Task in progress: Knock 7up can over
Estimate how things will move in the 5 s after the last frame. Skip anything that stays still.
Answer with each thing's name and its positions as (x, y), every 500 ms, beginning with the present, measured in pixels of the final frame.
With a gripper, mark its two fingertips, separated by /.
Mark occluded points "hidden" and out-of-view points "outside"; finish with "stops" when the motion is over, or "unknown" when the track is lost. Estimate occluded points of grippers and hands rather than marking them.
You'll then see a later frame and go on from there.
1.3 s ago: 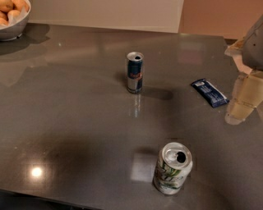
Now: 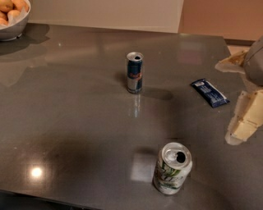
white and green 7up can: (173, 169) (173, 169) (173, 169) (173, 169) (173, 169) (172, 162) (171, 156) (175, 141) (180, 129) (180, 122) (167, 122)
robot gripper: (216, 67)/(231, 143) (198, 84)/(220, 168) (182, 100)/(206, 192) (172, 112)/(197, 201) (166, 123)/(185, 198) (165, 127)/(179, 183) (164, 130)/(173, 167) (167, 115)/(174, 150) (170, 106)/(178, 138) (172, 100)/(182, 134) (169, 93)/(185, 139)

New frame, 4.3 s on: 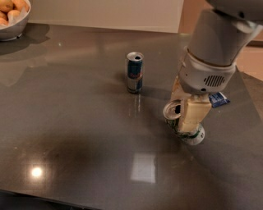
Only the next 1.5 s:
white and green 7up can: (184, 122) (171, 122) (159, 122) (150, 122)
robot gripper: (173, 103)/(181, 132) (170, 95)/(184, 137) (168, 88)/(187, 143) (166, 83)/(189, 146)

